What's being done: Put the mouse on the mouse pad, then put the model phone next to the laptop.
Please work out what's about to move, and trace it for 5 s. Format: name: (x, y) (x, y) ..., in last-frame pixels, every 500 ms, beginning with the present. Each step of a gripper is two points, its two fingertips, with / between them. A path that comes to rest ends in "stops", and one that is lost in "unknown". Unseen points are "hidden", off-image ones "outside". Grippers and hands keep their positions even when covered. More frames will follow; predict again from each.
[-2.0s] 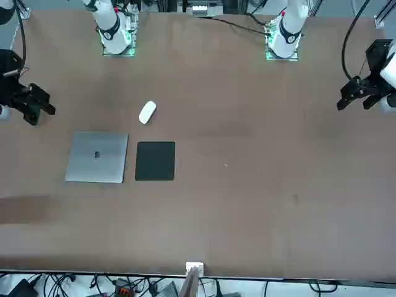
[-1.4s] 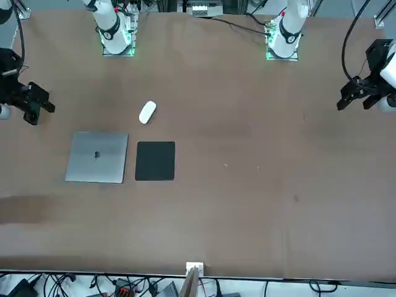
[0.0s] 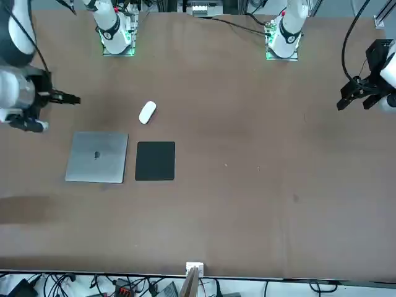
left gripper: (80, 100)/(77, 103) (110, 108)/(105, 112) (135, 110)/(132, 114) (146, 112)/(144, 116) (149, 112)/(147, 116) (150, 114)/(147, 117) (152, 116)/(145, 114) (153, 119)/(143, 111) stops

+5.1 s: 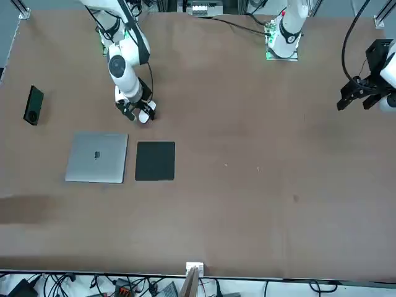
white computer mouse: (147, 112) (148, 113) (148, 119) (143, 133) (145, 151) (151, 157) (154, 161) stops
left gripper: (153, 119)/(142, 109) (155, 119)/(143, 110) (155, 125)/(143, 116) (150, 136)/(137, 132) (151, 151)/(140, 150) (159, 157)/(146, 155) (162, 159)/(149, 158) (162, 161)/(149, 160) (159, 162)/(146, 159) (138, 158)/(131, 155) (88, 147)/(83, 150)

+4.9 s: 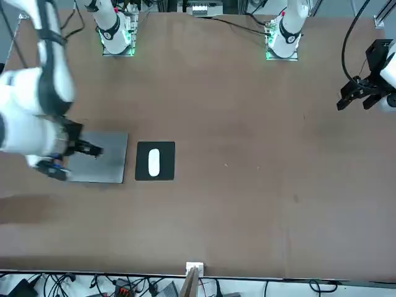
dark green model phone: hidden hidden (33, 106) (33, 106) (33, 106) (33, 106) (33, 106) (33, 107) (35, 113) (42, 125) (49, 137)
left gripper: (103, 151)/(98, 155) (55, 133)/(48, 136) (32, 114)/(27, 116) (30, 101)/(23, 103) (32, 93)/(17, 93) (38, 95)/(24, 97) (41, 100)/(28, 101) (40, 106)/(29, 103) (41, 114)/(32, 110) (47, 126)/(39, 123) (54, 138)/(46, 135)

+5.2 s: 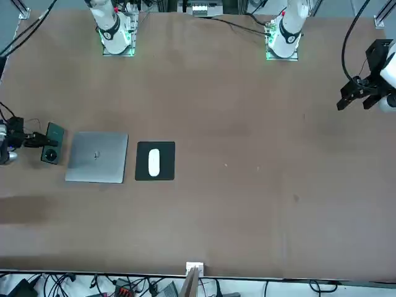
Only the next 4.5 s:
dark green model phone: (53, 143) (57, 147) (59, 148) stops
left gripper: (58, 144)/(49, 142) (61, 146)/(53, 145) (63, 148)/(55, 147) (64, 149)/(55, 147) (58, 146)/(46, 152) (36, 146)/(20, 154) (23, 147)/(6, 156) (43, 147)/(22, 152) (57, 128)/(34, 131) (58, 111)/(32, 113)

